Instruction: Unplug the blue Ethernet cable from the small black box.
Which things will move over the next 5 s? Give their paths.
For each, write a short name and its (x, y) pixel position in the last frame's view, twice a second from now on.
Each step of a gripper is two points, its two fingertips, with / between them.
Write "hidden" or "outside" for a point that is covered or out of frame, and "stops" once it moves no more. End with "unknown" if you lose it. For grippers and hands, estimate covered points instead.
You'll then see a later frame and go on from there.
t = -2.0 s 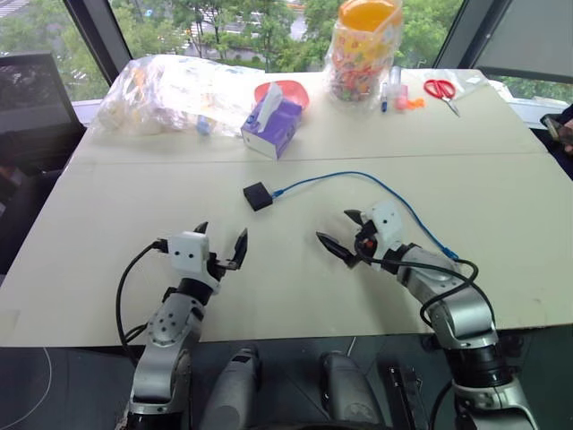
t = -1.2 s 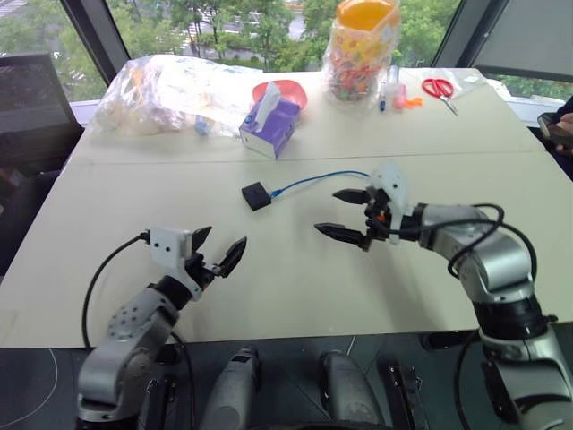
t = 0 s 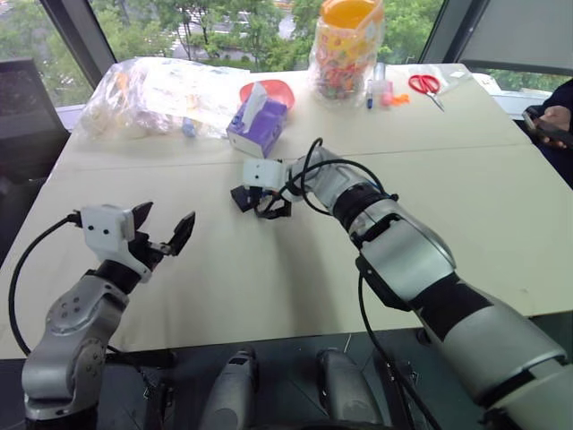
small black box: (245, 198) (243, 200) (243, 213) (242, 210) (244, 201) (247, 193) (248, 194) (249, 202) (251, 203) (251, 205) (251, 212)
blue Ethernet cable: hidden (364, 180) (361, 188) (360, 190) (362, 191) (365, 192) (366, 192) (368, 201) (369, 208) (371, 212) (371, 215)
left gripper: (153, 202)/(194, 211) (129, 214)/(176, 220) (122, 196)/(170, 202) (154, 183)/(191, 190) (193, 183)/(215, 191) (232, 184)/(239, 192) (241, 187)/(244, 195) (243, 192)/(246, 203) (245, 192)/(248, 204) (244, 193)/(248, 206) (245, 201)/(249, 213)
right gripper: (257, 215)/(253, 188) (255, 224)/(250, 193) (256, 222)/(254, 209) (257, 218)/(256, 208) (261, 208)/(260, 199) (264, 199)/(263, 190) (266, 203)/(263, 174) (272, 227)/(267, 186) (267, 222)/(270, 199) (269, 223)/(270, 205) (270, 228)/(270, 213)

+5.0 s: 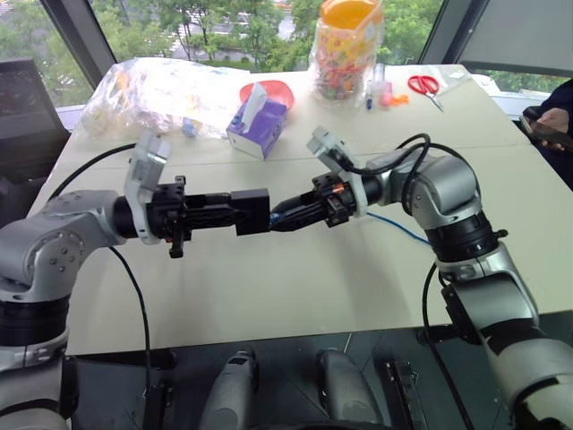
small black box: (251, 212) (252, 213) (253, 216) (252, 216) (252, 217) (254, 216) (255, 215) (256, 214) (256, 214) (277, 202) (277, 197)
blue Ethernet cable: (371, 215) (372, 215) (373, 216) (373, 216) (373, 217) (374, 217) hidden hidden hidden (419, 185) (424, 180)
left gripper: (245, 201)/(249, 213) (247, 202)/(251, 214) (248, 204)/(252, 218) (247, 205)/(252, 218) (247, 206)/(252, 219) (249, 205)/(254, 218) (250, 204)/(255, 217) (251, 204)/(256, 216) (251, 204)/(256, 216) (273, 196)/(279, 205) (272, 192)/(280, 200)
right gripper: (270, 228)/(270, 213) (272, 229)/(272, 214) (278, 238)/(273, 213) (277, 237)/(272, 214) (274, 228)/(272, 219) (275, 226)/(274, 218) (284, 218)/(283, 212) (298, 207)/(297, 201) (311, 196)/(311, 191) (333, 186)/(333, 180) (326, 166)/(345, 149)

